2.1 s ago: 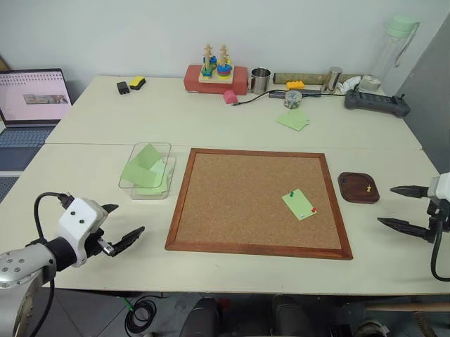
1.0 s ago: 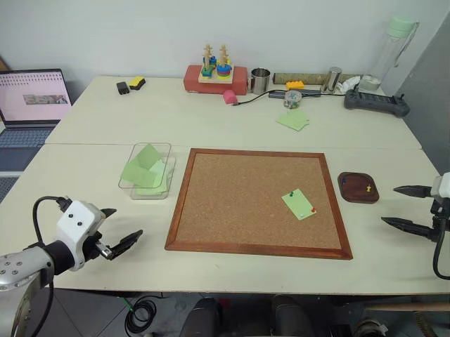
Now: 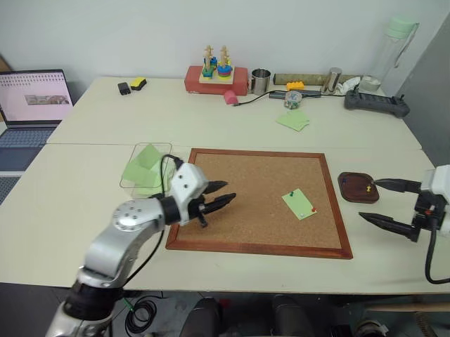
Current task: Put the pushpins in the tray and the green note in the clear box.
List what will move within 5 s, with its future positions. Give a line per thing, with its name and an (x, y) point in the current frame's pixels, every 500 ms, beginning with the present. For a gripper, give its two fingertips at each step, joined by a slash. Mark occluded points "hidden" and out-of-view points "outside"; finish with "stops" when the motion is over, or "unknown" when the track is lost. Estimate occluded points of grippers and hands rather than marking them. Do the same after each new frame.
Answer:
green pushpin: (291, 194) (291, 194) (291, 194) (291, 194) (291, 191) (300, 181) (325, 173) (348, 178) (365, 183) hidden hidden
left gripper: (228, 183)/(236, 194) (244, 194)/(247, 196) (243, 197)/(245, 199) stops
right gripper: (373, 182)/(359, 213) (321, 176)/(308, 205) (297, 181)/(288, 204) (292, 187)/(288, 198) (289, 190)/(288, 192) (299, 179)/(298, 181) (325, 170)/(322, 174) (351, 172)/(342, 182) (357, 179)/(345, 195) (323, 194)/(316, 213) (314, 202)/(311, 213)

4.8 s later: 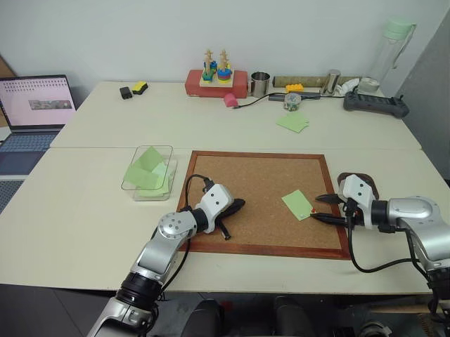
red pushpin: (314, 211) (314, 211) (314, 204) (345, 183) (352, 183) (351, 182) (351, 182) (351, 182) (351, 182) hidden hidden
white pushpin: (302, 216) (302, 216) (302, 216) (302, 216) (302, 216) (302, 216) (302, 216) (301, 215) (298, 212) (300, 191) (294, 178)
green paper note: (299, 205) (299, 205) (298, 203) (297, 206) (297, 206) (297, 206) (297, 206) (296, 205) (295, 203) (294, 182) (280, 175)
left gripper: (243, 200)/(245, 202) (243, 200)/(245, 202) (243, 200)/(245, 202) (243, 200)/(245, 202) (243, 200)/(245, 202) (243, 201)/(245, 203) (244, 201)/(246, 203) (244, 201)/(246, 203) (244, 201)/(246, 203) (238, 197)/(244, 201) (258, 190)/(263, 191)
right gripper: (315, 199)/(310, 215) (312, 208)/(311, 211) (314, 201)/(312, 205) (343, 181)/(343, 184) (356, 182)/(353, 188) (352, 186)/(346, 203) (312, 202)/(307, 223) (300, 207)/(296, 221) (297, 209)/(295, 215) (298, 188)/(298, 193) (293, 176)/(292, 181)

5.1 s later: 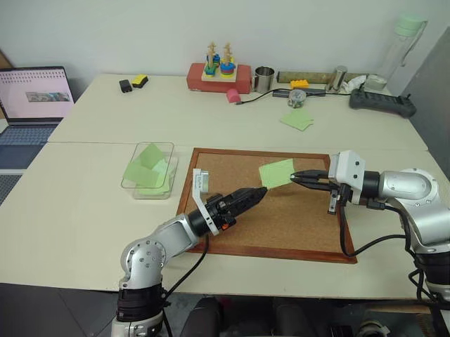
white pushpin: (292, 176) (290, 173) (285, 169) (278, 171) (283, 165) (360, 161) (360, 192) (361, 194) (366, 197) stops
green paper note: (277, 174) (290, 192) (285, 188) (276, 188) (271, 180) (262, 182) (266, 185) (235, 165) (147, 147) (148, 152) (149, 157)
left gripper: (263, 188)/(267, 189) (247, 197)/(260, 202) (271, 185)/(290, 194) (283, 187)/(287, 188) (279, 180)/(282, 182) (270, 183)/(272, 183) (274, 186)/(276, 187) (243, 166)/(245, 166) (150, 144)/(152, 145) (140, 161)/(150, 170) (131, 177)/(147, 194)
right gripper: (291, 174)/(290, 179) (289, 171)/(288, 176) (283, 166)/(282, 171) (276, 168)/(275, 173) (281, 162)/(280, 167) (359, 159)/(357, 164) (360, 186)/(358, 193) (366, 162)/(359, 187) (296, 146)/(295, 178) (311, 158)/(307, 188) (326, 171)/(320, 199)

